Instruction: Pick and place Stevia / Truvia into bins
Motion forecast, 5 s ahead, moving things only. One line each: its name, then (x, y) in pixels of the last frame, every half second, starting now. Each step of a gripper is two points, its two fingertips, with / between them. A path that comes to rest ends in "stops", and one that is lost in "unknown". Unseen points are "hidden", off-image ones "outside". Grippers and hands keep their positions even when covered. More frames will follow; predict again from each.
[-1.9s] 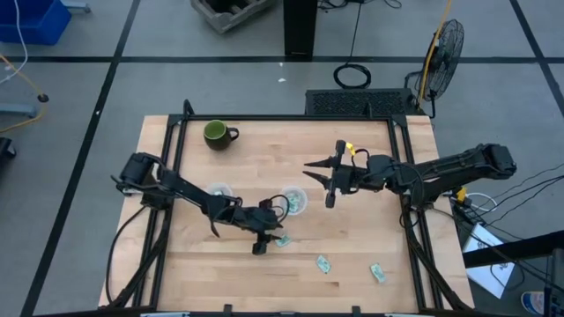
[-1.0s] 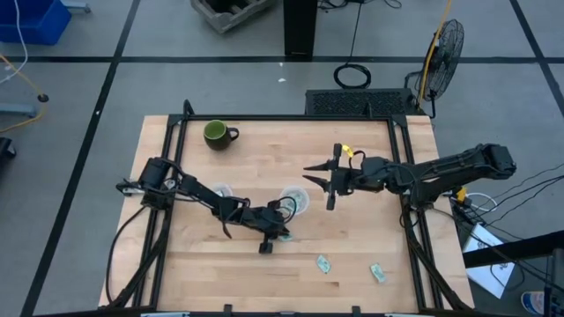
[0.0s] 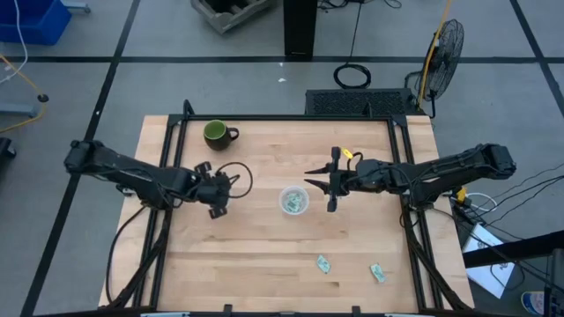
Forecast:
green sweetener packet: (377, 272) (377, 272) (377, 272) (377, 272) (377, 272) (377, 272) (377, 272) (377, 272) hidden (375, 270) (364, 262)
robot's left gripper: (223, 189)/(223, 189) (224, 197)/(225, 200) (223, 193)/(225, 199) (221, 192)/(223, 198) (231, 182)/(233, 188) (231, 181)/(234, 187) (232, 181)/(235, 187) (235, 177)/(238, 183) stops
robot's right gripper: (305, 178)/(305, 173) (305, 178)/(305, 173) (305, 185)/(306, 179) (319, 222)/(317, 214) (333, 253)/(330, 247) (367, 261)/(366, 254) (375, 270)/(376, 263) (371, 285)/(376, 281) (381, 280)/(387, 276) (384, 280)/(389, 277) (386, 273)/(386, 273)

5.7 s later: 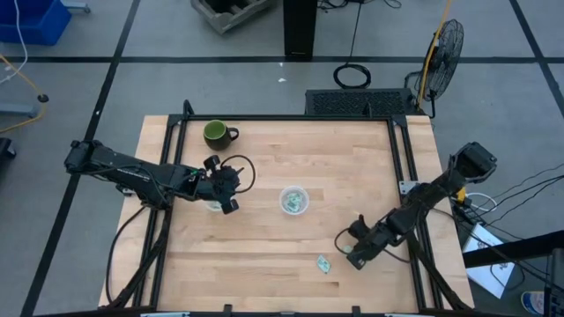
green sweetener packet: (349, 250) (342, 230) (342, 226) (340, 224) (336, 223) (310, 197) (294, 195) (293, 199) stops
green sweetener packet: (323, 263) (323, 263) (323, 263) (323, 263) (323, 263) (323, 263) (323, 263) (323, 263) (323, 263) (323, 263) (315, 252)
robot's right gripper: (359, 248)/(359, 248) (341, 228)/(342, 226) (337, 229)/(338, 220) (339, 234)/(339, 224) (335, 231)/(335, 228) (309, 200)/(309, 200) (296, 199)/(296, 198) (297, 202)/(297, 197) (303, 199)/(303, 191) (331, 251)/(326, 244) (323, 266)/(318, 257)

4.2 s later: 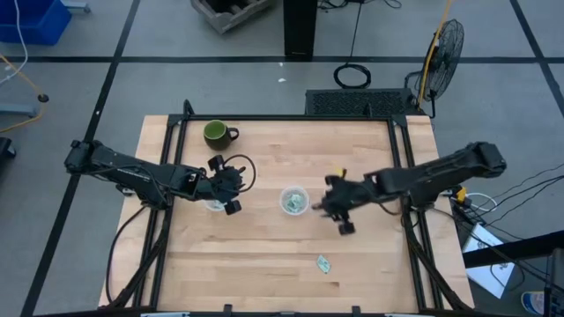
green sweetener packet: (323, 263) (323, 263) (310, 245) (297, 227) (274, 206) (241, 193) (225, 192) (221, 194) stops
robot's left gripper: (243, 177)/(245, 183) (243, 177)/(246, 183) (244, 179)/(246, 185) (244, 181)/(246, 187) (244, 180)/(246, 186) (209, 145)/(213, 151) (194, 136)/(200, 141) (197, 141)/(202, 145) (198, 147)/(203, 152) (176, 156)/(181, 160) (179, 156)/(182, 161)
robot's right gripper: (321, 215)/(319, 208) (327, 262)/(323, 254) (321, 263)/(317, 255) (309, 243)/(309, 242) (274, 193)/(274, 192) (241, 179)/(241, 179) (222, 189)/(222, 189) (223, 195)/(223, 189) (252, 189)/(251, 181) (324, 182)/(324, 175) (345, 193)/(344, 186)

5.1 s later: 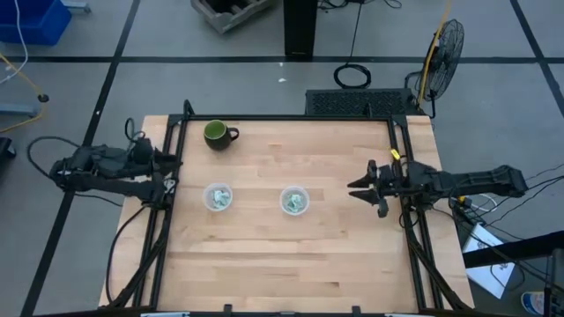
robot's left gripper: (182, 157)/(185, 162) (207, 169)/(206, 176) (220, 176)/(219, 183) (221, 177)/(221, 183) (223, 179)/(223, 186) (225, 184)/(225, 190) stops
robot's right gripper: (349, 192)/(348, 186) (361, 195)/(358, 188) (360, 196)/(357, 189) (360, 196)/(357, 189) (355, 189)/(354, 182) stops

